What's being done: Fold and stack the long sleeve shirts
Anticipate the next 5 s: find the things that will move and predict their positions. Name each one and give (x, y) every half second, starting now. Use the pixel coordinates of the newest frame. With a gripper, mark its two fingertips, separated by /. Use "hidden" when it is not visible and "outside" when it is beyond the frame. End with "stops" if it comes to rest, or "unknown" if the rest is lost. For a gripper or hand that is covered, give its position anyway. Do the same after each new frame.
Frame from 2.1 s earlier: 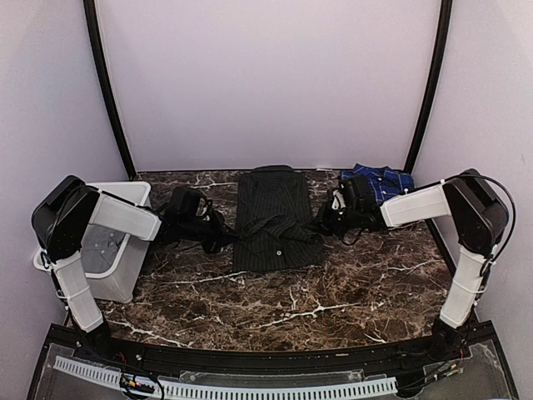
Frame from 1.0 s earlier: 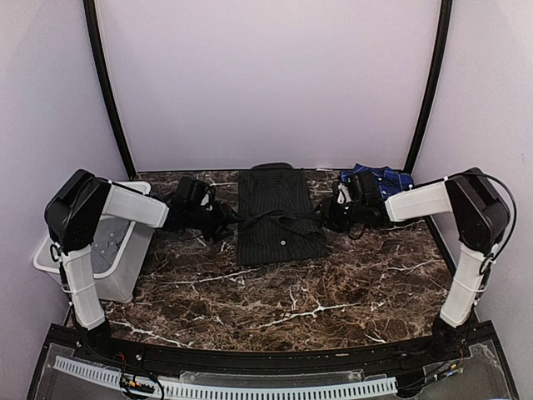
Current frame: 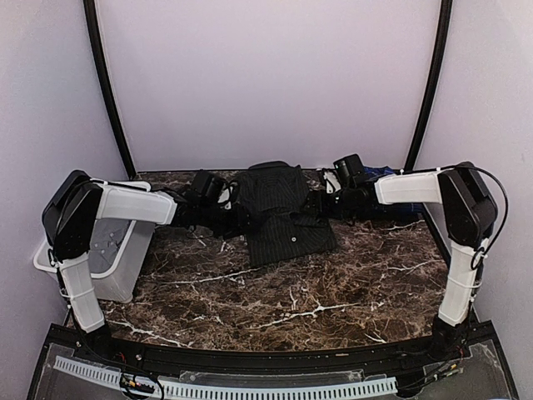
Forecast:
black pinstriped shirt: (281, 215) (281, 215) (281, 215) (279, 213) (279, 213) (279, 213) (280, 214) (277, 240) (276, 250) stops
left gripper: (258, 223)/(257, 226) (272, 220)/(270, 225) (262, 222)/(259, 226) (260, 216)/(257, 221) (253, 214)/(248, 222) (253, 250)/(248, 258) (249, 254)/(246, 258) (238, 285)/(236, 288) (239, 267)/(235, 272) (243, 247)/(239, 252) (244, 245)/(242, 249)
right gripper: (304, 206)/(306, 209) (304, 198)/(307, 206) (315, 198)/(321, 212) (321, 206)/(328, 214) (328, 236)/(333, 244) (322, 242)/(327, 248) (323, 246)/(326, 251) (322, 279)/(324, 283) (321, 273)/(325, 281) (315, 260)/(320, 269) (310, 250)/(313, 255)

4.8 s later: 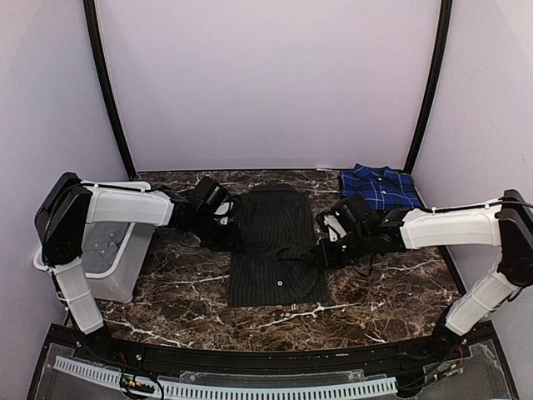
left gripper: (246, 246)/(243, 249) (242, 244)/(240, 247) (241, 242)/(239, 246) (247, 244)/(245, 247) (245, 243)/(242, 247) (240, 239)/(238, 242) (244, 233)/(241, 238) (266, 229)/(261, 236) (284, 238)/(279, 244) (283, 241)/(278, 247) (281, 242)/(276, 248)
right gripper: (311, 254)/(314, 260) (307, 240)/(310, 245) (305, 227)/(307, 232) (302, 224)/(304, 229) (289, 236)/(292, 240) (282, 243)/(286, 247) (288, 241)/(293, 247) (302, 249)/(308, 256) (307, 262)/(313, 268) stops

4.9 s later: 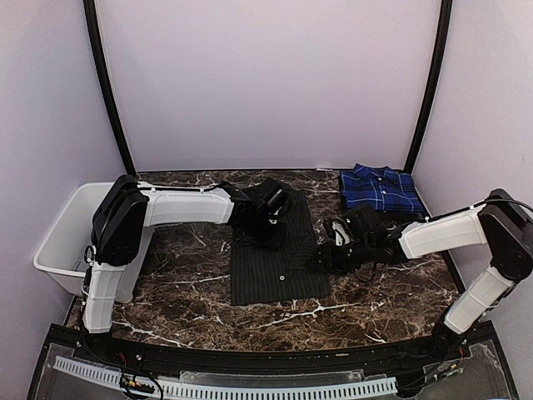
left gripper: (282, 242)/(277, 248) (277, 241)/(272, 247) (271, 240)/(267, 246) (273, 239)/(269, 245) (279, 239)/(275, 245) (285, 239)/(281, 245) (277, 241)/(273, 246) (257, 244)/(254, 249) (252, 239)/(249, 243) (251, 229)/(247, 234) (237, 228)/(231, 234)
right gripper: (306, 264)/(311, 269) (300, 256)/(304, 260) (294, 247)/(298, 251) (293, 237)/(297, 241) (297, 226)/(300, 230) (300, 215)/(303, 219) (299, 217)/(302, 221) (295, 229)/(298, 233) (297, 227)/(300, 232) (296, 224)/(300, 228) (268, 238)/(273, 243)

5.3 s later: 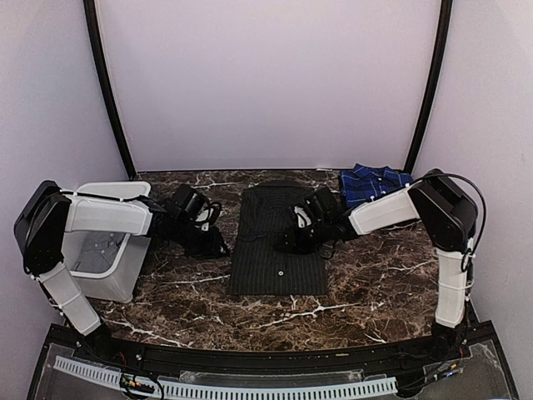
black pinstriped shirt: (279, 241) (279, 241) (279, 241) (279, 241) (279, 241) (279, 241) (279, 241) (279, 244) (279, 246) (277, 240) (273, 229)
left gripper: (230, 251)/(223, 257) (228, 262)/(222, 267) (231, 283)/(225, 288) (231, 285)/(225, 291) (231, 288)/(225, 293) (234, 290)/(230, 294) (236, 292)/(234, 295) (236, 295)/(233, 298) (235, 296)/(233, 299) (236, 274)/(233, 278) (237, 239)/(234, 242)
right gripper: (273, 246)/(279, 251) (294, 235)/(301, 241) (319, 281)/(326, 287) (321, 285)/(327, 291) (322, 288)/(328, 294) (324, 290)/(328, 294) (325, 291)/(328, 294) (322, 297)/(326, 300) (321, 299)/(324, 302) (316, 276)/(319, 280) (308, 239)/(311, 243)

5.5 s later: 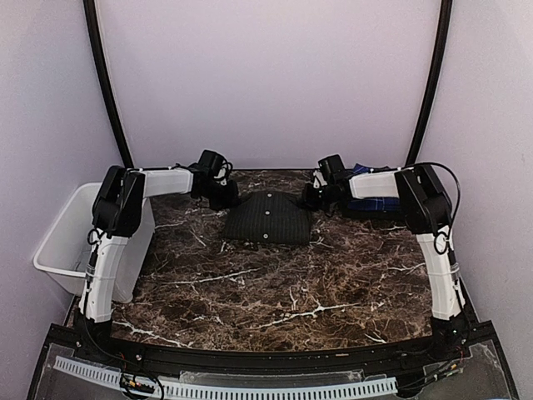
black pinstriped shirt: (269, 218) (281, 237) (291, 254) (291, 252) stops
left gripper: (238, 202)/(236, 205) (244, 215)/(241, 219) (250, 226)/(248, 230) (255, 225)/(252, 229) (268, 223)/(264, 227) (278, 221)/(273, 226) (278, 222)/(274, 226) (275, 226)/(269, 231) (270, 247)/(263, 252) (261, 262)/(253, 267) (258, 264)/(250, 269)
right gripper: (301, 202)/(303, 205) (314, 211)/(317, 215) (326, 221)/(328, 225) (322, 225)/(325, 229) (300, 225)/(304, 230) (287, 223)/(292, 228) (295, 216)/(301, 221) (303, 216)/(310, 221) (299, 229)/(306, 234) (311, 268)/(319, 273) (314, 273)/(321, 278)

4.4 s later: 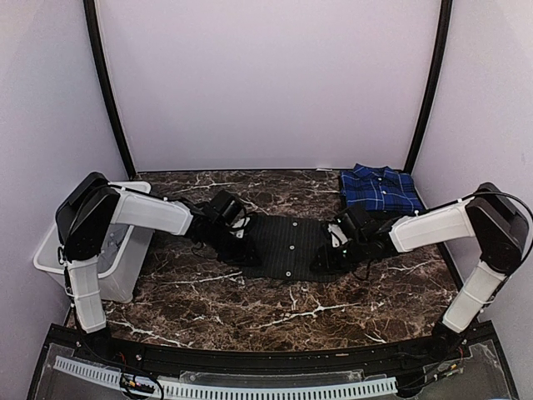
black pinstriped shirt: (290, 248) (290, 248) (289, 250) (289, 250) (289, 250) (290, 250) (290, 251) (291, 251) (282, 252) (269, 249) (262, 244)
left gripper: (261, 262)/(254, 267) (258, 262)/(251, 268) (254, 258)/(246, 264) (249, 234)/(242, 241) (252, 238)/(244, 244) (252, 242)/(245, 248) (255, 245)/(249, 250) (254, 248)/(251, 252) (245, 246)/(242, 249) (235, 235)/(231, 238) (234, 221)/(230, 225)
right gripper: (311, 267)/(318, 273) (313, 271)/(320, 276) (318, 269)/(325, 274) (324, 243)/(330, 250) (317, 246)/(323, 251) (324, 248)/(329, 253) (327, 244)/(331, 249) (329, 243)/(332, 248) (320, 245)/(323, 249) (308, 247)/(311, 251) (300, 249)/(303, 253)

